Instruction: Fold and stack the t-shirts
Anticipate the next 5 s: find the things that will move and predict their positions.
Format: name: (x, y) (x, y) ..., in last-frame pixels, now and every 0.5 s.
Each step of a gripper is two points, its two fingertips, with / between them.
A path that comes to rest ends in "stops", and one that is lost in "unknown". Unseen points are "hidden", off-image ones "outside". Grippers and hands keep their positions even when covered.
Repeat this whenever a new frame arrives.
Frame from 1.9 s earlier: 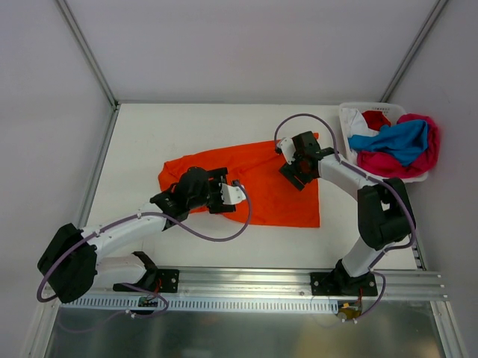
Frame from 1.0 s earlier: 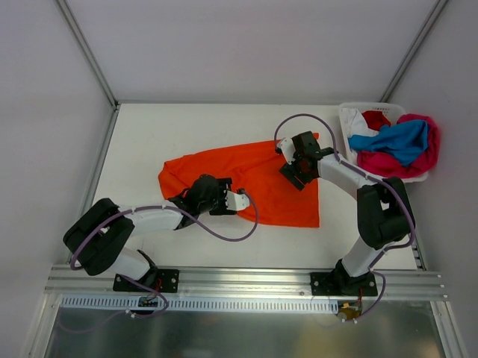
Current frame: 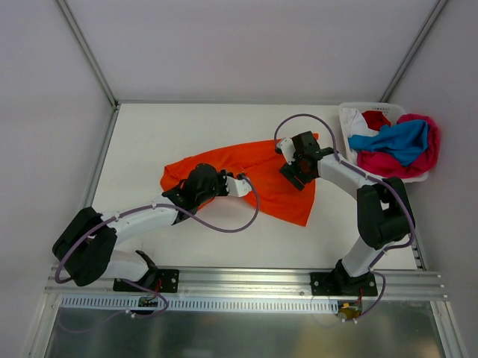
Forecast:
orange t-shirt: (248, 178) (248, 179) (248, 180) (248, 184) (254, 189) stops
robot's left gripper: (224, 174)/(224, 175) (222, 182)/(223, 183) (217, 174)/(222, 197) (215, 176)/(218, 198) (196, 152)/(208, 173) (203, 163)/(213, 183) (207, 179)/(214, 196) (209, 176)/(216, 192) (214, 182)/(214, 183) (212, 172)/(212, 173) (200, 152)/(201, 153)
robot's right gripper: (298, 185)/(310, 172) (277, 198)/(283, 181) (278, 193)/(284, 177) (277, 202)/(283, 184) (277, 224)/(279, 204) stops

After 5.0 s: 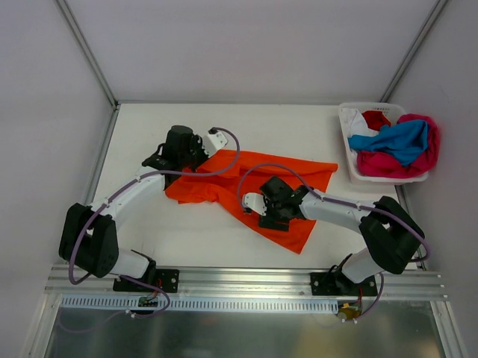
orange t-shirt: (255, 192) (225, 194) (224, 196) (223, 198) (223, 199) (223, 200) (225, 188) (227, 168) (230, 148) (231, 148) (233, 161)
robot's left gripper: (202, 153)/(203, 154) (176, 125)/(177, 126) (174, 128)/(175, 128) (175, 133)/(175, 134) (175, 137)/(176, 138) (175, 140)/(176, 141) (170, 138)/(171, 138) (148, 126)/(149, 127) (113, 101)/(114, 101) (100, 89)/(101, 89) (56, 116)/(58, 116)
robot's right gripper: (279, 225)/(280, 206) (280, 226)/(282, 206) (291, 202)/(296, 182) (286, 192)/(291, 173) (285, 192)/(289, 175) (286, 188)/(287, 184) (300, 165)/(300, 165) (338, 113)/(338, 113) (360, 107)/(360, 107) (368, 117)/(368, 117) (401, 121)/(401, 121)

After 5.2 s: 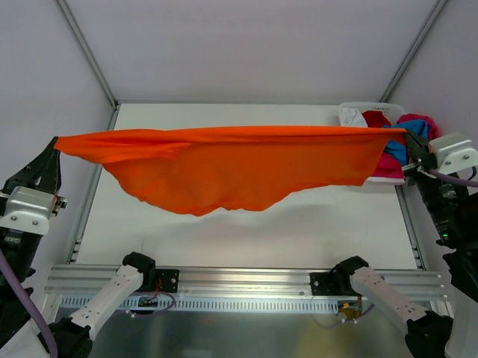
orange t-shirt: (233, 166) (245, 203) (252, 213) (257, 200) (258, 192) (248, 192) (240, 189) (240, 189) (240, 190) (240, 203) (239, 204)
robot's left gripper: (51, 134)/(53, 135) (132, 132)/(133, 133) (170, 148)/(170, 148) (173, 143)/(173, 143) (177, 141)/(177, 141) (148, 123)/(168, 136) (134, 109)/(158, 121) (157, 137)/(178, 154) (175, 166)/(189, 188) (170, 158)/(184, 179) (166, 154)/(181, 174)
robot's right gripper: (408, 128)/(408, 128) (347, 150)/(347, 150) (327, 172)/(327, 172) (322, 152)/(322, 152) (325, 143)/(325, 143) (325, 147)/(340, 134) (322, 156)/(340, 143) (299, 180)/(312, 163) (300, 184)/(308, 166) (297, 217)/(300, 199) (292, 226)/(296, 207)

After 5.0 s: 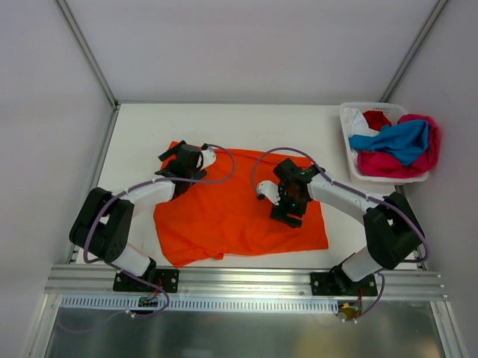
robot's left gripper: (166, 154)/(181, 174) (155, 143)/(175, 160) (171, 152)/(185, 171) (174, 143)/(185, 161) (175, 138)/(187, 157) (190, 142)/(199, 163) (193, 138)/(199, 158) (192, 134)/(199, 156) (199, 134)/(204, 155) (201, 134)/(206, 154) (203, 145)/(203, 145)
robot's right gripper: (292, 226)/(296, 207) (295, 185)/(302, 171) (299, 177)/(306, 165) (302, 171)/(308, 159) stops

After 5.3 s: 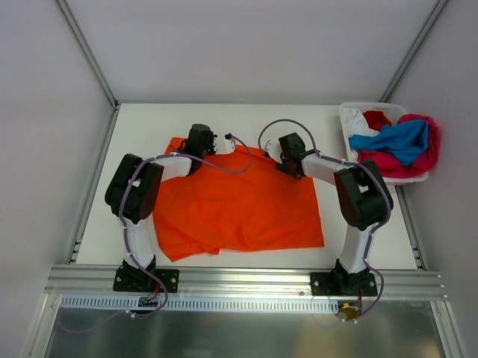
orange t-shirt: (237, 200) (238, 199) (238, 198) (238, 198) (238, 198) (238, 198) (238, 198) (238, 199) (238, 202) (238, 208) (238, 211)
robot's left gripper: (200, 139)/(200, 139) (200, 139)/(200, 140) (199, 141)/(199, 142) (198, 141)/(198, 141) (199, 141)/(199, 142) (199, 142)/(199, 143) (198, 143)/(198, 144) (195, 140)/(195, 141) (188, 154)/(188, 154) (182, 172)/(182, 173) (185, 170)/(185, 170)
robot's right gripper: (299, 171)/(305, 160) (300, 164)/(301, 162) (300, 163)/(304, 153) (299, 162)/(303, 152) (299, 162)/(302, 154) (300, 158)/(303, 151) (303, 153)/(303, 153) (308, 149)/(308, 149) (311, 151)/(311, 151) (310, 161)/(310, 161) (313, 165)/(313, 165)

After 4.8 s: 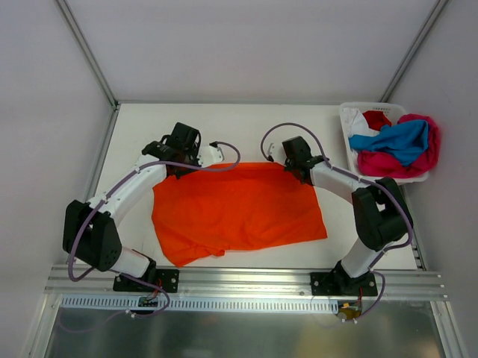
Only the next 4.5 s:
orange t-shirt: (238, 210) (238, 213) (238, 215) (239, 217) (239, 218) (242, 219) (242, 219) (242, 219) (228, 204) (226, 202)
robot's left gripper: (182, 167)/(182, 168) (186, 184)/(186, 184) (184, 192)/(184, 193) (183, 198)/(183, 199) (181, 208)/(181, 209) (171, 214)/(177, 234) (175, 189)/(184, 212) (170, 179)/(180, 200) (164, 150)/(173, 168) (159, 138)/(170, 156)
robot's right gripper: (311, 164)/(311, 164) (314, 165)/(314, 165) (315, 175)/(315, 175) (317, 184)/(317, 184) (316, 189)/(316, 189) (320, 218)/(326, 202) (317, 209)/(326, 192) (304, 198)/(311, 182) stops

